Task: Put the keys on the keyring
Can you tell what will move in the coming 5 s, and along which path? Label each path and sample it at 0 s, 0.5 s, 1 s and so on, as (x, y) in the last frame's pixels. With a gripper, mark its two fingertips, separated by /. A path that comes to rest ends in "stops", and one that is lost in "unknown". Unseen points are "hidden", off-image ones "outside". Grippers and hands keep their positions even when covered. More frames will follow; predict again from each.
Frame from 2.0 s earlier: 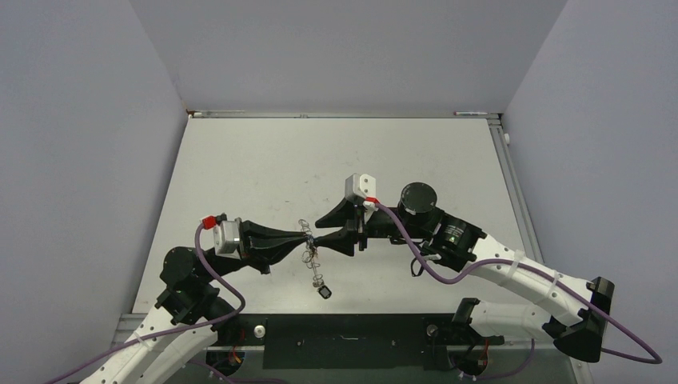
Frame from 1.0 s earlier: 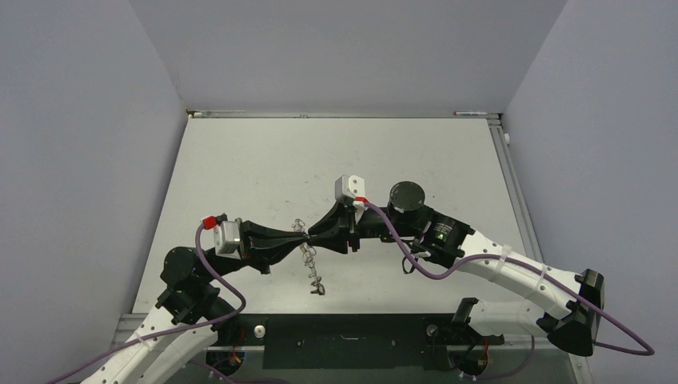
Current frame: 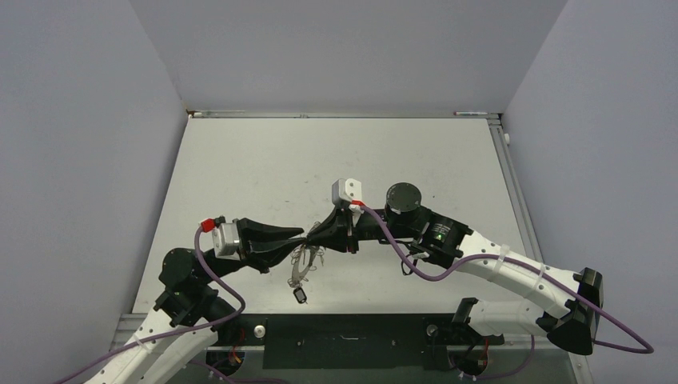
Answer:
large metal keyring with tagged keys: (304, 257) (317, 253) (317, 259) (323, 261) (325, 264) stops
robot's left gripper: (303, 232)/(304, 236) (292, 227)/(295, 235) (317, 231)/(319, 241) (322, 235)/(323, 248) (328, 237)/(328, 246) (330, 242)/(331, 247) stops
robot's right gripper: (308, 239)/(308, 238) (317, 238)/(317, 237) (324, 243)/(324, 242) (330, 247)/(330, 246) (329, 248)/(329, 247) (331, 248)/(331, 247) (331, 249)/(331, 248) (328, 252)/(329, 237) (340, 240)/(342, 225) (336, 242)/(337, 234) (334, 242)/(334, 240)

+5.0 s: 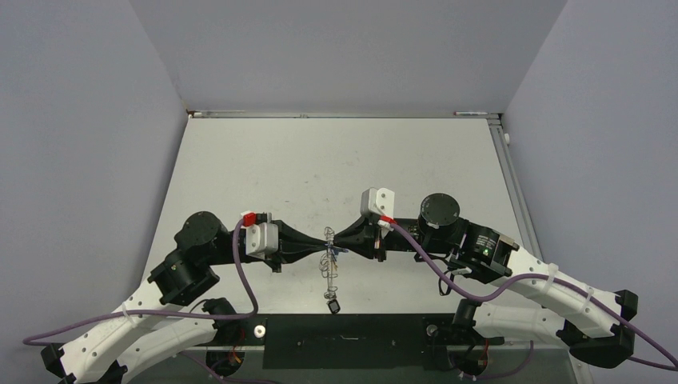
large metal keyring with tagged keys: (329, 263) (329, 260) (326, 253) (323, 251) (325, 248) (323, 245) (321, 246) (321, 245) (321, 245) (318, 245) (314, 250)
robot's left gripper: (328, 246)/(328, 246) (328, 243)/(328, 243) (327, 234)/(327, 234) (325, 231)/(325, 231) stops
robot's right gripper: (334, 241)/(334, 240) (331, 244)/(332, 242) (332, 246)/(333, 242) (346, 239)/(348, 228) (337, 232)/(338, 225) (330, 229)/(332, 224) (324, 229)/(325, 225) (324, 229)/(326, 221) (325, 225)/(326, 222) (319, 229)/(320, 226) (321, 240)/(325, 224)

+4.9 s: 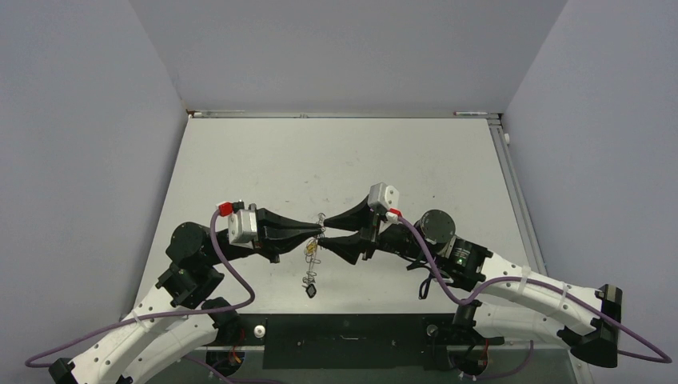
large metal keyring with tagged keys: (314, 250) (316, 249) (318, 249) (318, 250) (313, 249) (311, 255) (326, 280) (337, 294) stops
robot's left gripper: (321, 227)/(321, 227) (320, 228)/(320, 228) (320, 229)/(320, 229) (320, 230)/(320, 230) (320, 229)/(320, 229) (317, 229)/(317, 229) (310, 221)/(313, 236) (307, 219)/(314, 233) (312, 231)/(319, 242) stops
robot's right gripper: (319, 240)/(323, 225) (325, 244)/(328, 226) (322, 242)/(324, 227) (321, 236)/(322, 227) (319, 235)/(319, 234) (317, 234)/(317, 234) (319, 236)/(319, 236) (350, 235)/(358, 228) (364, 269)/(376, 269) (366, 286)/(371, 287) (361, 288)/(364, 288)

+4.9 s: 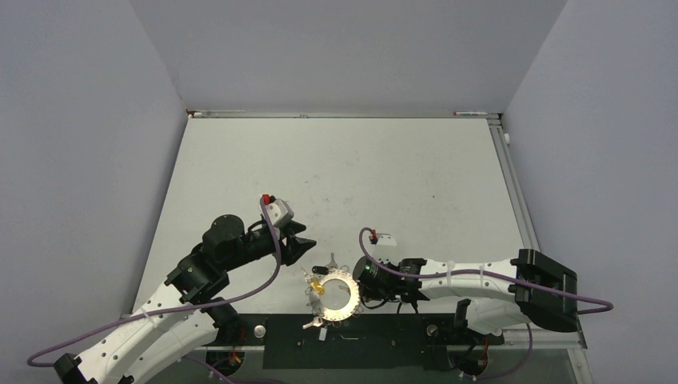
large metal keyring with tagged keys: (336, 295) (336, 295) (333, 295) (336, 291) (340, 282) (340, 273) (338, 278) (336, 281) (338, 287) (332, 294) (326, 298)
robot's left gripper: (308, 229)/(316, 240) (308, 229)/(315, 240) (307, 229)/(315, 240) (311, 233)/(317, 245) (324, 243)/(327, 257) (329, 247)/(330, 261) (336, 244)/(334, 271) (343, 256)/(341, 266) (343, 263)/(343, 265) (338, 250)/(338, 250) (315, 213)/(320, 220)
robot's right gripper: (361, 288)/(364, 288) (365, 292)/(368, 292) (360, 292)/(361, 293) (357, 280)/(357, 280) (347, 262)/(347, 262) (344, 253)/(344, 253) (340, 257)/(340, 257) (335, 261)/(336, 261) (337, 260)/(337, 259) (358, 248)/(370, 226) (340, 251)/(359, 243)

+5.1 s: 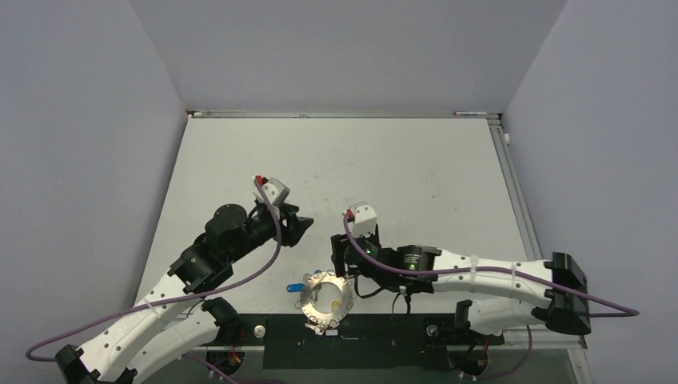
large metal keyring with tagged keys: (326, 298) (327, 299) (328, 300) (328, 300) (329, 299) (333, 295) (344, 286) (348, 283) stops
robot's left gripper: (301, 209)/(312, 218) (227, 198)/(257, 196) (217, 200)/(248, 197) (218, 201)/(249, 199) (223, 202)/(254, 202) (223, 202)/(254, 202) (235, 203)/(265, 209) (246, 203)/(276, 214) (235, 202)/(267, 209) stops
robot's right gripper: (334, 258)/(353, 251) (289, 288)/(316, 285) (281, 292)/(306, 292) (294, 293)/(314, 294) (303, 292)/(314, 292) (306, 290)/(312, 290) (325, 270)/(327, 270) (329, 258)/(354, 255) (317, 266)/(326, 265) (320, 269)/(320, 268) (323, 264)/(323, 264)

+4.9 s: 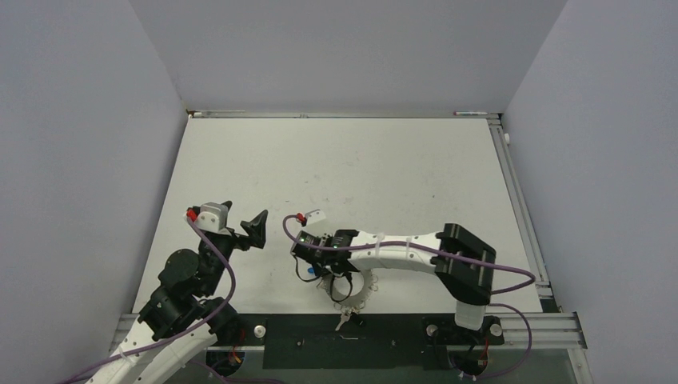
large metal keyring with tagged keys: (349, 283) (327, 253) (328, 260) (340, 277) (335, 270) (330, 282) (334, 279) (334, 274) (331, 268) (328, 262) (333, 260)
robot's left gripper: (234, 202)/(266, 210) (252, 204)/(280, 220) (296, 226)/(307, 255) (315, 243)/(316, 264) (323, 250)/(322, 268) (329, 256)/(327, 266) (328, 260)/(328, 260) (330, 258)/(330, 258) (333, 256)/(333, 256) (321, 241)/(322, 264) (318, 225)/(319, 239)
robot's right gripper: (322, 265)/(323, 265) (334, 245)/(334, 245) (336, 252)/(337, 252) (334, 253)/(334, 253) (331, 258)/(331, 257) (329, 255)/(329, 255) (329, 251)/(329, 251) (333, 247)/(333, 247) (329, 244)/(329, 244) stops

